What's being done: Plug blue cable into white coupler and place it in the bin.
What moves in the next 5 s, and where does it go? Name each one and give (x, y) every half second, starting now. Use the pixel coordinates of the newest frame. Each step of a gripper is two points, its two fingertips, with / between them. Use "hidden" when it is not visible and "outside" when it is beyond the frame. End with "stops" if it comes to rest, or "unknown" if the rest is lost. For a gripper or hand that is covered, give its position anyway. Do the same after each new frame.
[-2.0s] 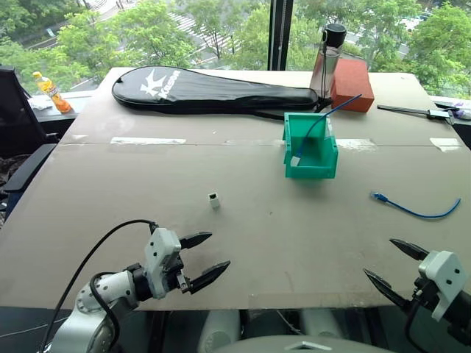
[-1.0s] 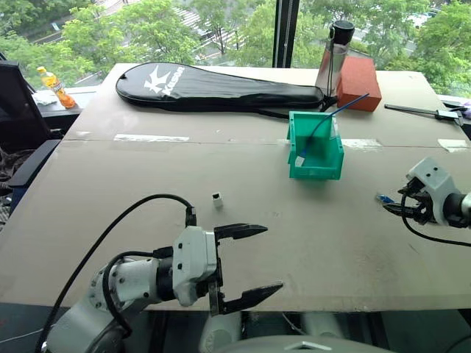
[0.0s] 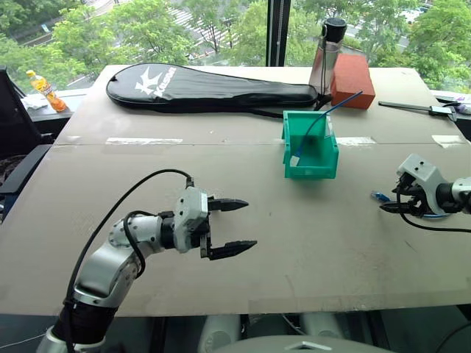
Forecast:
blue ethernet cable: (417, 213) (417, 213) (392, 207) (362, 210) (350, 211) (337, 213) (337, 212) (337, 209) (364, 165) (362, 164) (362, 158)
left gripper: (249, 204)/(258, 242) (246, 219)/(252, 260) (245, 211)/(255, 249) (256, 204)/(266, 238) (272, 196)/(280, 228) (288, 188)/(294, 219) (295, 200)/(298, 218) (301, 205)/(302, 211) (322, 169)/(323, 176) (319, 168)/(320, 176) (272, 162)/(281, 174)
right gripper: (392, 190)/(379, 207) (383, 196)/(379, 201) (355, 192)/(352, 199) (351, 205)/(342, 220) (367, 214)/(348, 239) (382, 223)/(355, 257) (384, 223)/(357, 257) (367, 214)/(337, 232) (335, 175)/(327, 178) (321, 165)/(316, 165) (322, 162)/(318, 163)

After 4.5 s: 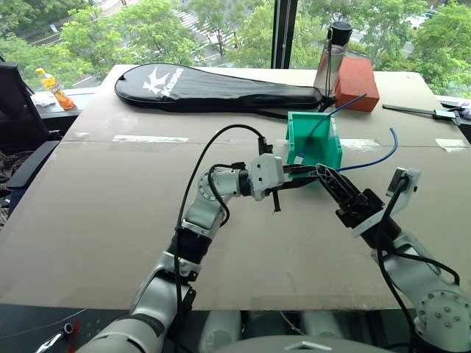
blue ethernet cable: (362, 164) (362, 158) (361, 152) (354, 152) (350, 154) (353, 156) (362, 136) (345, 120) (303, 138) (288, 146) (281, 153)
white coupler: hidden hidden (214, 200) (214, 200) (214, 200) (211, 200) (233, 198) (290, 196) (296, 202) stops
left gripper: (319, 168)/(320, 176) (272, 162)/(281, 174) (226, 155)/(242, 173) (209, 166)/(225, 184) (211, 184)/(226, 201) (213, 191)/(221, 202) (238, 195)/(243, 202) (294, 194)/(298, 202) (299, 202)/(303, 209) stops
right gripper: (321, 165)/(316, 165) (322, 162)/(318, 163) (324, 159)/(320, 161) (318, 160)/(314, 162) (313, 163)/(309, 166) (316, 165)/(312, 168) (317, 163)/(313, 166) (318, 164)/(315, 169) (300, 183)/(298, 189) (295, 189)/(293, 195) (295, 192)/(294, 198)

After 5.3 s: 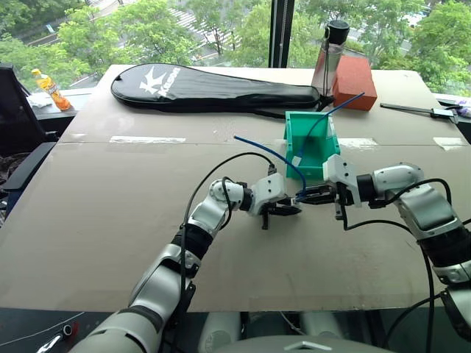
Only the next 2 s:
blue ethernet cable: (282, 157) (278, 159) (272, 160) (265, 79) (294, 93)
white coupler: (295, 204) (293, 205) (294, 207) (299, 143) (311, 155)
left gripper: (298, 204)/(302, 210) (296, 204)/(300, 211) (297, 206)/(300, 213) (304, 143)/(308, 149) (318, 140)/(322, 146)
right gripper: (297, 193)/(295, 199) (293, 193)/(292, 199) (296, 188)/(291, 205) (360, 168)/(333, 193) (386, 183)/(352, 203)

